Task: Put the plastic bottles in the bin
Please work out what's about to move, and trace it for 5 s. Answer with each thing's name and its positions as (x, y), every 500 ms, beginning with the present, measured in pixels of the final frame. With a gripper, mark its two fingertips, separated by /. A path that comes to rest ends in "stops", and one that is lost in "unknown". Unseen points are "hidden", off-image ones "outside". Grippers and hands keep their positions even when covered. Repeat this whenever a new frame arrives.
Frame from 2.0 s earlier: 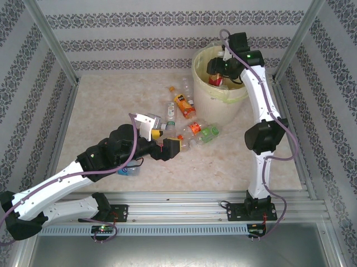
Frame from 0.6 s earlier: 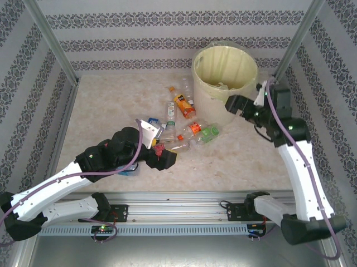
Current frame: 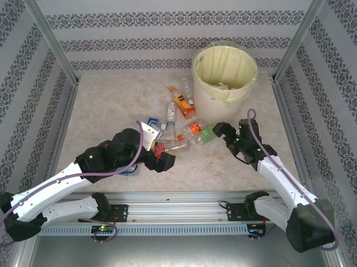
green label bottle: (207, 134) (207, 134) (206, 134) (205, 134) (205, 133) (214, 136) (232, 137) (244, 115) (247, 80) (240, 57) (231, 63)
robot's left gripper: (159, 144)/(175, 156) (158, 146)/(174, 158) (158, 147)/(174, 159) (158, 148)/(175, 160) (159, 149)/(175, 160) (160, 148)/(176, 160) (162, 148)/(178, 159) (165, 146)/(180, 157) (169, 144)/(184, 153) (168, 143)/(183, 152) (166, 140)/(182, 148)
robot's right gripper: (215, 129)/(226, 142) (209, 130)/(217, 142) (206, 131)/(213, 142) (204, 128)/(211, 139) (205, 128)/(210, 137) (213, 127)/(219, 135) (232, 134)/(240, 140) (241, 112)/(252, 115) (243, 78)/(256, 80) (238, 50)/(250, 53) (226, 60)/(237, 62)

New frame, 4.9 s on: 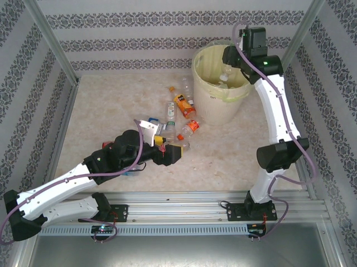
green label bottle: (231, 60) (227, 76) hidden hidden hidden hidden hidden hidden hidden hidden hidden
cola bottle with red cap: (166, 149) (166, 149) (166, 149) (166, 149) (166, 149) (166, 149) (166, 149) (166, 149) (168, 151) (175, 152) (190, 152)
robot's left gripper: (166, 140)/(183, 148) (166, 141)/(182, 149) (165, 141)/(181, 149) (165, 141)/(181, 149) (162, 144)/(179, 153) (153, 145)/(171, 157) (152, 149)/(168, 162) (154, 147)/(168, 161) (156, 152)/(167, 164) (164, 157)/(174, 164) (182, 158)/(190, 161)
robot's right gripper: (229, 54)/(240, 56) (221, 72)/(232, 74) (218, 74)/(234, 77) (217, 69)/(235, 72) (215, 83)/(235, 83) (207, 116)/(227, 116) (204, 138)/(221, 139) (205, 143)/(221, 144) (205, 143)/(221, 145) (203, 142)/(217, 147) (198, 136)/(207, 143)

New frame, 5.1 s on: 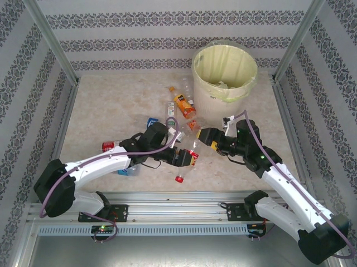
cola bottle with red cap: (193, 152) (199, 150) (208, 136) (217, 121) (242, 82) (239, 56) (230, 55) hidden hidden (216, 78) (216, 78)
robot's left gripper: (185, 159)/(193, 161) (192, 158)/(199, 160) (192, 155)/(201, 158) (184, 138)/(193, 144) (170, 126)/(180, 133) (161, 122)/(172, 130) (151, 126)/(164, 133) (154, 132)/(169, 137) (155, 132)/(170, 138) (158, 135)/(174, 145) (166, 136)/(183, 149)
robot's right gripper: (197, 135)/(206, 142) (197, 135)/(204, 141) (200, 133)/(205, 137) (217, 110)/(224, 112) (240, 72)/(252, 74) (236, 42)/(249, 42) (230, 41)/(240, 42) (212, 62)/(224, 63) (212, 62)/(230, 64) (218, 79)/(238, 82) (216, 118)/(232, 122)

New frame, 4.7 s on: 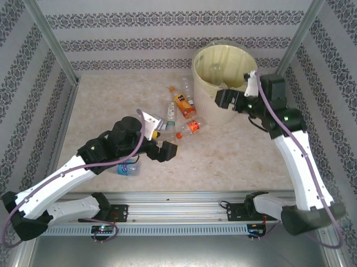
clear bottle with orange label and cap: (191, 127) (191, 127) (191, 127) (191, 127) (192, 128) (193, 128) (193, 129) (191, 130) (191, 132) (191, 144) (195, 147)
robot's left gripper: (161, 135)/(177, 146) (171, 137)/(188, 149) (178, 135)/(194, 146) (183, 131)/(195, 142) (188, 121)/(201, 133) (183, 125)/(195, 136) (181, 131)/(193, 141) (182, 136)/(191, 142) (186, 141)/(195, 145) (191, 153)/(197, 157) (194, 159)/(199, 164)
robot's right gripper: (217, 95)/(236, 99) (218, 130)/(233, 135) (221, 140)/(234, 149) (220, 142)/(232, 150) (220, 144)/(232, 151) (219, 145)/(231, 151) (219, 145)/(231, 152) (219, 146)/(230, 153) (211, 144)/(217, 150) (198, 142)/(203, 147) (192, 139)/(196, 143)

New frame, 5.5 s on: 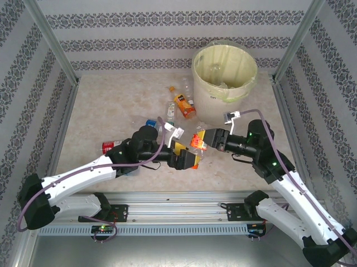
clear bottle with orange label and cap: (199, 144) (224, 112) (238, 70) (228, 59) (221, 68) hidden hidden hidden hidden hidden hidden
robot's left gripper: (189, 150)/(199, 159) (170, 131)/(181, 140) (158, 121)/(174, 131) (146, 121)/(164, 131) (139, 125)/(158, 135) (136, 130)/(156, 139) (139, 132)/(160, 141) (145, 125)/(166, 129) (154, 114)/(174, 116) (159, 115)/(177, 118) (164, 119)/(178, 122)
robot's right gripper: (199, 135)/(202, 136) (223, 103)/(231, 104) (233, 63)/(246, 64) (227, 43)/(239, 45) (216, 61)/(227, 63) (212, 61)/(229, 65) (217, 76)/(237, 78) (216, 118)/(232, 118) (216, 136)/(231, 138) (217, 142)/(232, 143) (218, 144)/(232, 145)

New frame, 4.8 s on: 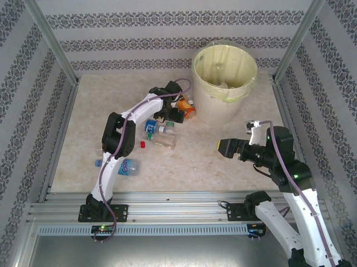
clear bottle with white label and green neck band: (171, 115) (171, 114) (171, 113) (169, 118) (173, 128) (180, 140) (186, 147) (190, 144) (199, 138) (217, 108) (235, 70)
robot's left gripper: (162, 118)/(178, 121) (165, 119)/(177, 121) (166, 116)/(176, 117) (164, 110)/(175, 111) (170, 131)/(178, 133) (180, 144)/(188, 149) (185, 149)/(193, 155) (185, 147)/(195, 153) (183, 142)/(198, 150) (172, 128)/(185, 137) (147, 126)/(162, 135)
robot's right gripper: (218, 143)/(232, 144) (217, 144)/(232, 146) (218, 144)/(232, 146) (216, 141)/(229, 145) (209, 135)/(218, 141) (194, 139)/(208, 143) (186, 136)/(199, 139) (188, 133)/(196, 135) (199, 126)/(207, 127) (220, 97)/(230, 98) (233, 59)/(246, 61)

